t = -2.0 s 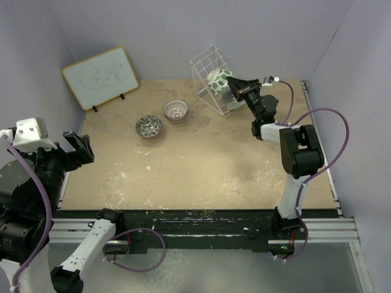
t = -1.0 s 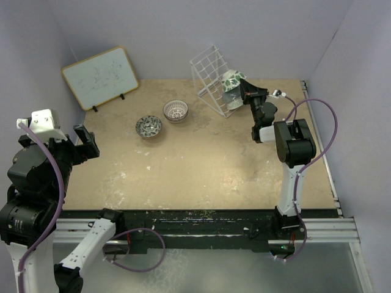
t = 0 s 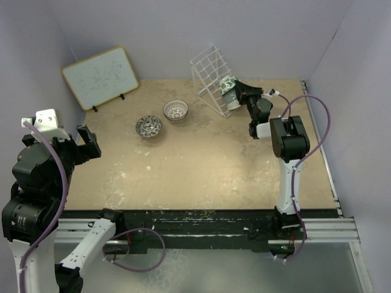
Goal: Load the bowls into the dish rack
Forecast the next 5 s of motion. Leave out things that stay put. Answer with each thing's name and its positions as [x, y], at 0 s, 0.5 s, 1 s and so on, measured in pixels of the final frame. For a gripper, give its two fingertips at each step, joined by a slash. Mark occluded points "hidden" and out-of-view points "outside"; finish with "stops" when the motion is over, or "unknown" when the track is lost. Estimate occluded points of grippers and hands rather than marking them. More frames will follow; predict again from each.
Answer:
robot's right gripper: [236, 81]/[236, 82] [236, 80]/[234, 85] [240, 86]/[239, 93] [235, 77]/[239, 84] [175, 91]/[185, 87] [168, 120]/[175, 113] [167, 122]/[174, 113] [167, 123]/[173, 115] [169, 119]/[173, 113] [171, 121]/[173, 118] [174, 120]/[174, 119]

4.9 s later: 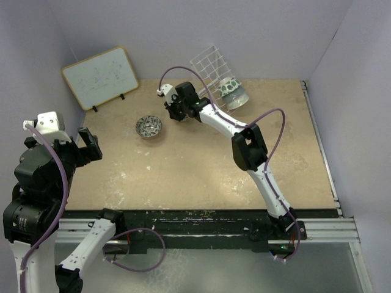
white bowl with brown pattern: [178, 111] [186, 120] [186, 122] [185, 124] [185, 124] [185, 124] [185, 124] [184, 124] [184, 122] [181, 109] [202, 84]
robot's right gripper: [171, 117]/[172, 116] [178, 126]/[178, 125] [176, 134]/[179, 129] [176, 134]/[178, 132] [175, 132]/[178, 129] [175, 134]/[179, 129] [175, 136]/[179, 130] [176, 133]/[177, 132] [177, 128]/[177, 128] [175, 111]/[175, 111] [204, 79]/[204, 79]

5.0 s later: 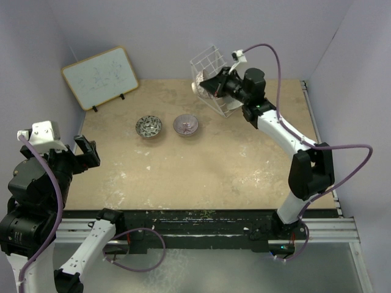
white bowl with brown pattern: [202, 84] [215, 75] [225, 68] [223, 72] [224, 77] [225, 79] [225, 79] [225, 79] hidden [225, 79] [225, 79]
robot's right gripper: [201, 82]/[201, 82] [226, 59]/[226, 59] [231, 63]/[231, 63] [229, 67]/[229, 67] [230, 73]/[230, 73] [232, 75]/[231, 78] [233, 75]/[231, 82] [235, 80]/[234, 88] [210, 79]/[218, 86] [171, 126]/[183, 119] [177, 136]/[185, 128]

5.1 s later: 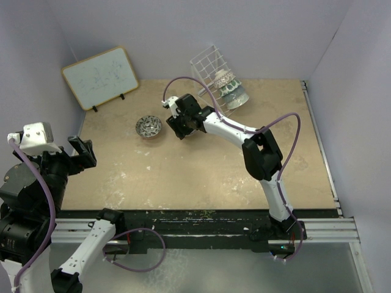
pale purple bowl: [186, 125] hidden hidden [185, 109] [193, 97] [209, 74] [220, 60] [220, 61] [219, 65] [219, 67] [221, 71]
robot's right gripper: [177, 136]/[185, 128] [180, 137]/[186, 132] [181, 130]/[181, 130] [175, 122]/[175, 122] [213, 62]/[213, 62] [218, 58]/[218, 58] [224, 57]/[224, 57] [224, 59]/[224, 59] [224, 62]/[223, 62] [225, 65]/[225, 65] [225, 68]/[225, 68]

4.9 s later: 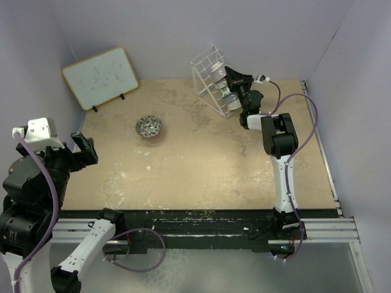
pink bowl with dark floral interior: [148, 126] [148, 126] [148, 126] [148, 126] [148, 126] [148, 126] [148, 126] [149, 126] [152, 126] [162, 124] [192, 81]
robot's right gripper: [226, 68]/[225, 68] [225, 68]/[225, 71] [227, 69]/[226, 75] [231, 75]/[232, 83] [169, 79]/[179, 79] [140, 135]/[148, 127] [145, 138]/[152, 128] [145, 142]/[150, 134] [149, 137]/[150, 135] [152, 134]/[153, 133] [178, 93]/[178, 93]

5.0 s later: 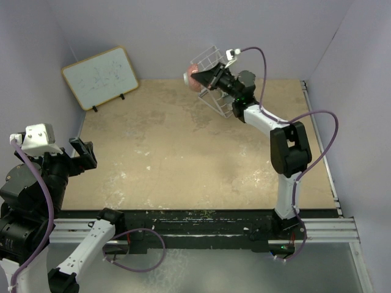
pink bowl with dark floral interior: [194, 78] [208, 69] [225, 56] [220, 58] [217, 62] [216, 62] [217, 65] stops
robot's left gripper: [58, 148]/[90, 142] [56, 147]/[89, 141] [57, 146]/[89, 141] [57, 147]/[89, 141] [56, 147]/[88, 141] [56, 147]/[88, 141] [56, 147]/[89, 141] [56, 147]/[89, 141] [55, 148]/[88, 142] [60, 146]/[92, 142] [93, 136]/[121, 136]
robot's right gripper: [191, 76]/[191, 76] [215, 61]/[215, 61] [229, 50]/[229, 50] [225, 54]/[224, 54] [222, 57]/[222, 57] [221, 56]/[221, 57] [221, 60]/[220, 63] [224, 58]/[223, 64] [222, 57]/[222, 67] [228, 63]/[228, 73] [235, 66]/[238, 76]

